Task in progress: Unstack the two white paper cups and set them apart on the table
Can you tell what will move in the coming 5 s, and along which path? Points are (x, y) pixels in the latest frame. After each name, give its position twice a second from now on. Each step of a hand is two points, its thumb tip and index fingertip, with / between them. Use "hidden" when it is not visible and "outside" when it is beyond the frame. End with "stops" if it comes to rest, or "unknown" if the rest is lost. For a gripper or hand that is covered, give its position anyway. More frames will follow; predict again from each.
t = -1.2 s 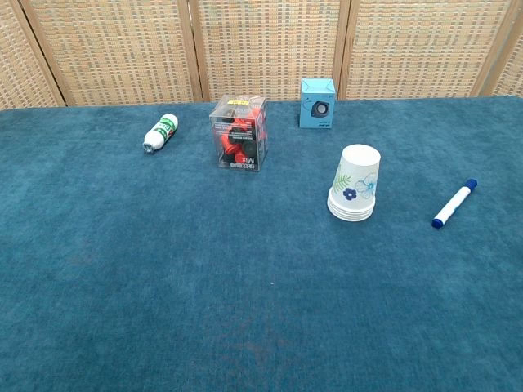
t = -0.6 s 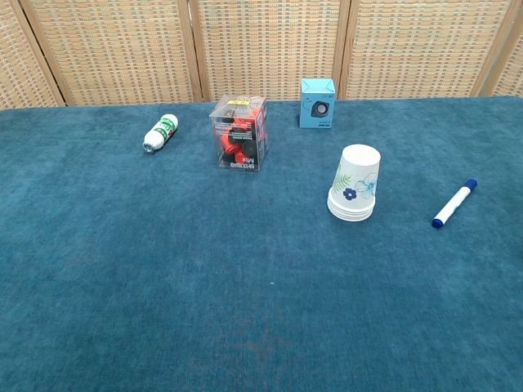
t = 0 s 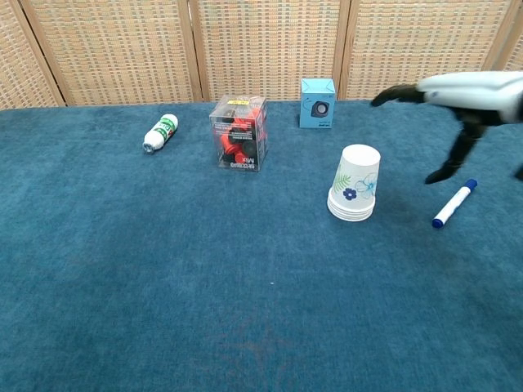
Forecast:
white floral paper cup (outer): (355, 180) (355, 180) (355, 182) (335, 157) (293, 125) (246, 111) (227, 104) (223, 105) (222, 108) (229, 106) (263, 101)
white floral paper cup (inner): (354, 185) (354, 185) (353, 187) (333, 163) (288, 131) (238, 116) (218, 109) (214, 110) (212, 112) (207, 113) (165, 119)
left robot hand: outside outside outside outside outside (48, 112)/(49, 44) (126, 123)/(139, 61) (161, 115)/(167, 80) (169, 101)/(175, 86) (169, 103)/(175, 90) (128, 104)/(135, 91)
right robot hand: (426, 182)/(371, 105) (388, 193)/(345, 136) (366, 194)/(340, 154) (341, 163)/(329, 127) (300, 123)/(302, 90) (250, 100)/(267, 83) (230, 88)/(250, 86) (227, 89)/(247, 88) (227, 94)/(247, 92) (233, 93)/(253, 90) (268, 89)/(286, 84)

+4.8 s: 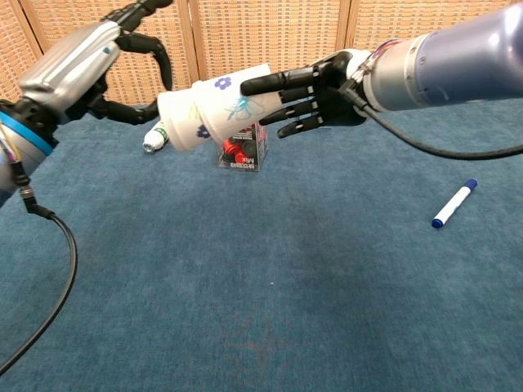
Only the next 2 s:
white floral paper cup (outer): (237, 101) (302, 100) (348, 142) (333, 176) (336, 177)
white floral paper cup (inner): (199, 114) (113, 125) (45, 159) (68, 173) (110, 177)
left robot hand: (163, 103)/(169, 90) (77, 105)/(83, 93) (26, 131)/(33, 127) (11, 142)/(49, 67) outside
right robot hand: (241, 88)/(261, 85) (307, 89)/(323, 82) (351, 144)/(358, 109) (373, 154)/(359, 85) (474, 138)/(438, 38)

